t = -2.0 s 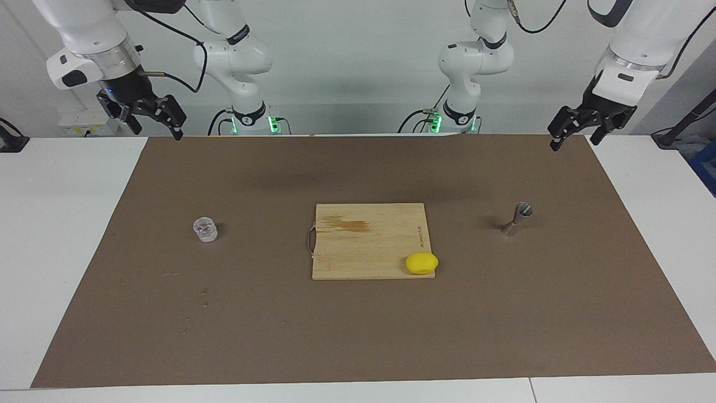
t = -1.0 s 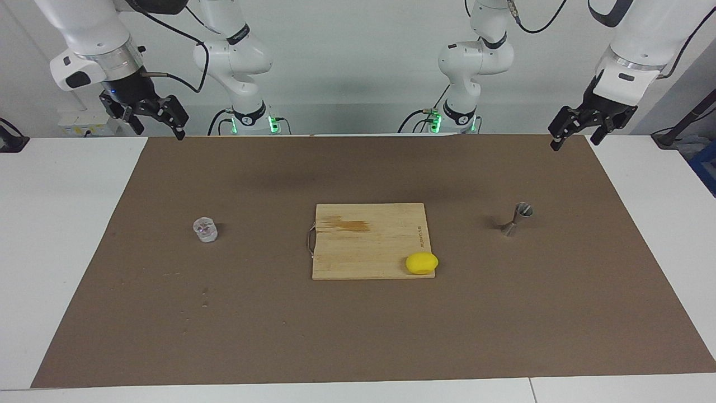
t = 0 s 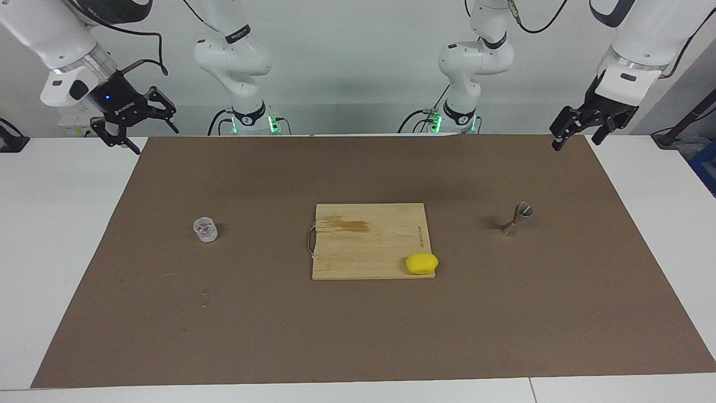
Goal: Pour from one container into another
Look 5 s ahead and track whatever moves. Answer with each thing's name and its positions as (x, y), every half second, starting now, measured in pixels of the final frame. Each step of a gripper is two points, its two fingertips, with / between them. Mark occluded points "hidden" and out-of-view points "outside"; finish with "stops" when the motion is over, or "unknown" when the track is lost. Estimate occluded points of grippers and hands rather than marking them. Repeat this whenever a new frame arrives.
robot's left gripper: (559, 147)/(596, 141) (571, 147)/(606, 140) (567, 162)/(601, 155) (566, 172)/(593, 163) (570, 177)/(580, 163) (573, 174)/(572, 157) (575, 174)/(574, 159) (577, 172)/(592, 168) (565, 165)/(591, 179) (549, 165)/(569, 181) (549, 161)/(562, 182)
robot's right gripper: (139, 151)/(175, 132) (139, 163)/(169, 138) (150, 183)/(173, 155) (165, 212)/(181, 184) (178, 228)/(189, 200) (184, 237)/(194, 209) (189, 239)/(198, 212) (189, 244)/(199, 217) (193, 245)/(202, 218) (197, 245)/(206, 218) (199, 246)/(207, 220)

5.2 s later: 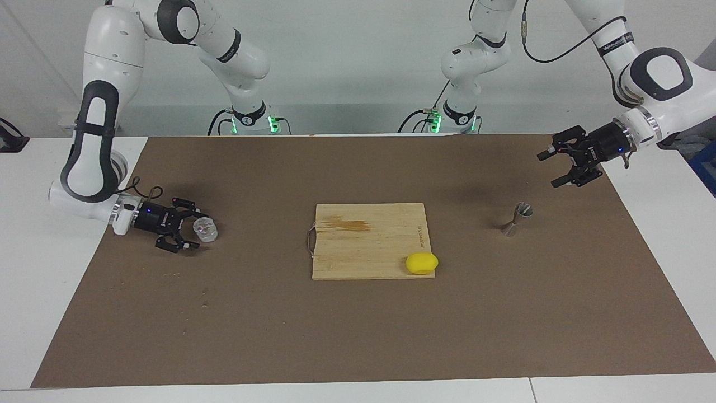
small clear glass: (205, 229) (205, 229) (206, 229) (206, 229) (205, 228) (208, 227) (213, 224) (216, 221) (223, 219) stops
robot's left gripper: (541, 159)/(554, 184) (530, 168)/(538, 200) (533, 177)/(544, 209) (527, 188)/(539, 219) (520, 194)/(532, 223) (514, 194)/(525, 221) (512, 191)/(522, 218) (512, 195)/(524, 222) stops
robot's right gripper: (200, 246)/(208, 220) (204, 243)/(211, 221) (207, 240)/(211, 226) (208, 241)/(212, 226) (207, 239)/(211, 225) (210, 237)/(214, 222) (216, 233)/(221, 218) (217, 232)/(222, 217) (224, 230)/(229, 214) stops

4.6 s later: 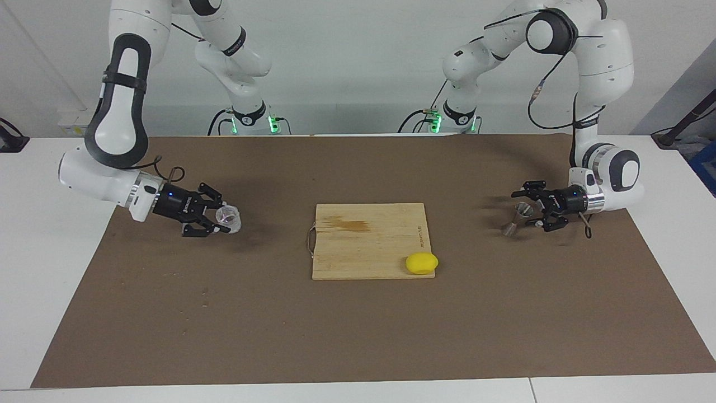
metal jigger: (517, 219) (517, 219) (517, 219) (517, 219) (517, 219) (514, 219) (509, 220) (494, 220) (464, 219) (431, 215) (401, 212)
robot's left gripper: (514, 196)/(527, 222) (513, 198)/(526, 220) (513, 200)/(524, 219) (513, 202)/(523, 219) (513, 204)/(521, 218) (510, 204)/(517, 218) (507, 205)/(515, 218) (493, 204)/(499, 218) (461, 201)/(466, 215) (425, 198)/(428, 214) (394, 194)/(396, 210)

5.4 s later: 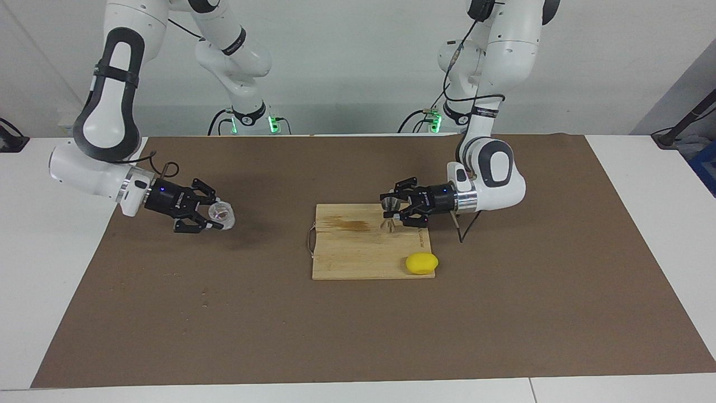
small clear glass: (222, 216) (222, 216) (228, 215) (233, 214) (233, 214) (233, 214) (233, 214) (233, 214) (236, 207) (269, 197) (296, 196)
metal jigger: (390, 215) (377, 216) (372, 216) (374, 218) (376, 219) stops
robot's left gripper: (382, 199)/(385, 215) (366, 199)/(370, 213) (364, 200)/(368, 213) (366, 202)/(370, 216) (366, 203)/(370, 216) (368, 205)/(373, 218) (369, 202)/(376, 222) (373, 201)/(382, 225) (391, 207)/(404, 232) (421, 208)/(435, 231) (460, 200)/(472, 223)
robot's right gripper: (224, 227)/(229, 210) (223, 227)/(228, 210) (231, 225)/(236, 209) (235, 225)/(239, 208) (235, 225)/(239, 208) (235, 225)/(239, 208) (235, 225)/(240, 208) (236, 225)/(240, 208) (239, 219)/(243, 202) (273, 208)/(273, 192) (298, 207)/(298, 191)

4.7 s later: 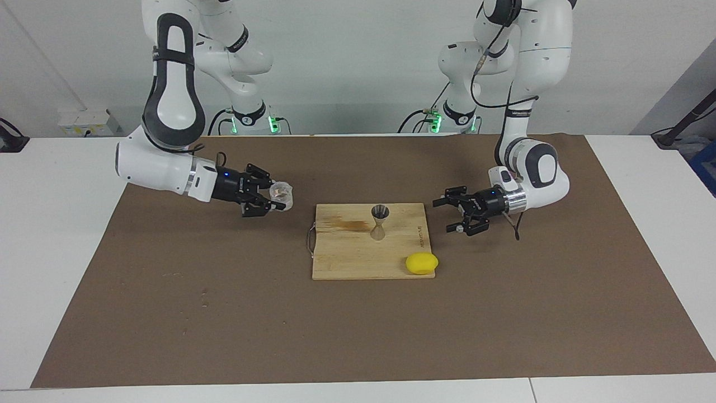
small clear glass: (281, 196) (306, 196) (330, 196) (345, 197) (352, 198) (359, 197) (363, 198) (365, 197) stops
robot's left gripper: (436, 206)/(449, 229) (474, 195)/(486, 219) (515, 173)/(522, 196) (544, 161)/(552, 185) (557, 167)/(570, 195) (553, 169)/(574, 197) (555, 153)/(585, 177) (553, 151)/(589, 164) (558, 150)/(592, 154) (563, 155)/(596, 152) (559, 158)/(594, 156)
robot's right gripper: (285, 207)/(285, 191) (306, 208)/(307, 192) (334, 208)/(335, 192) (346, 208)/(347, 192) (352, 211)/(354, 195) (357, 210)/(360, 194) (361, 211)/(363, 195) (362, 212)/(365, 196) (362, 212)/(365, 197) (362, 209)/(365, 194) (363, 206)/(368, 192)

